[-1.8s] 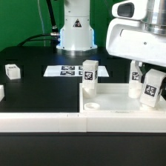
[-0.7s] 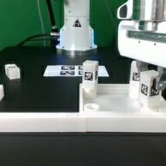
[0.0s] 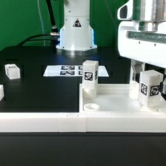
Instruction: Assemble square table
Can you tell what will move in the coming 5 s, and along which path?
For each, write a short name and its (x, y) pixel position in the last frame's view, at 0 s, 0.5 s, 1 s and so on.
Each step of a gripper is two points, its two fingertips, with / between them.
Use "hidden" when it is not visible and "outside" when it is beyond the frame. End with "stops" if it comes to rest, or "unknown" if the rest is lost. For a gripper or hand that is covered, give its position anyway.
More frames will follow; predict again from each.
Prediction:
white table leg: (150, 90) (151, 90) (151, 90) (151, 90) (150, 90) (150, 90) (150, 90) (147, 90) (150, 90) (152, 91) (152, 91)
white square tabletop: (123, 100) (123, 100) (123, 100) (123, 100) (123, 100) (123, 100) (122, 100) (117, 100) (121, 100) (123, 100) (123, 100)
gripper: (141, 83)/(164, 91) (138, 83)/outside (131, 82)/outside (132, 84)/(163, 83) (127, 83)/(158, 83) (133, 83)/(165, 81) (134, 83)/(160, 82) (140, 81)/(155, 83) (151, 82)/(163, 86) (158, 83)/(163, 87) (148, 79)/outside

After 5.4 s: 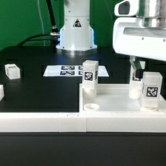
gripper: (142, 78)/outside (135, 85)/outside (137, 86)/(163, 87) (143, 85)/(157, 87) (157, 86)/(160, 89) (155, 85)/(160, 90) (140, 85)/(165, 90) (140, 83)/outside (148, 84)/(164, 87) (145, 84)/(156, 88) (152, 84)/(153, 87)

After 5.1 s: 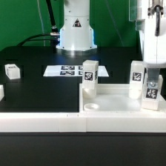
white table leg: (152, 93) (151, 93) (151, 93) (150, 93) (150, 93) (152, 93) (150, 93) (149, 93) (148, 93) (148, 93) (150, 93)
gripper: (152, 84)/(154, 87) (138, 83)/(164, 89) (135, 85)/outside (141, 85)/(165, 90) (146, 86)/(156, 89) (156, 87)/(155, 89) (155, 87)/(155, 90) (144, 88)/(165, 91) (133, 88)/outside (141, 88)/(155, 90) (141, 87)/(149, 90)

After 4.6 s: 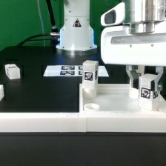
white square tabletop: (123, 100) (123, 100) (120, 100) (118, 100) stops
gripper: (140, 88)/(154, 90) (142, 87)/(147, 90) (144, 87)/(141, 90) (143, 85)/(137, 92) (131, 69)/(125, 73) (131, 71)/(125, 75) (110, 59)/(108, 59) (101, 56)/(107, 55) (70, 56)/(87, 55) (60, 54)/(84, 53) (35, 55)/(63, 55)

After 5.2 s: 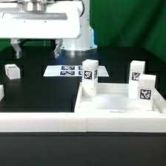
white table leg: (12, 71) (12, 71) (12, 71) (12, 71) (12, 71) (12, 71) (12, 71) (11, 70) (10, 69) stops
gripper: (22, 60)/(50, 60) (18, 62)/(46, 63) (16, 68)/(39, 65) (14, 69)/(36, 67) (8, 69)/(30, 65) (12, 69)/(34, 64) (3, 65)/(24, 61) (14, 69)/(35, 67) (15, 69)/(36, 68) (8, 67)/(30, 65) (1, 67)/(22, 65)

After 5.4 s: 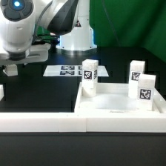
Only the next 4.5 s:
white table leg: (10, 69) (13, 69) (13, 69) (22, 69) (30, 65) (38, 62) (43, 55) (45, 45) (43, 41) (98, 39)
gripper: (4, 68)/(21, 66) (8, 68)/(17, 67) (8, 68)/(17, 67) (20, 67)/(30, 66) (25, 64)/(35, 63) (37, 56)/(48, 56) (34, 56)/(45, 56) (44, 32)/(58, 33) (39, 33)/(52, 35) (90, 31)/(105, 31)

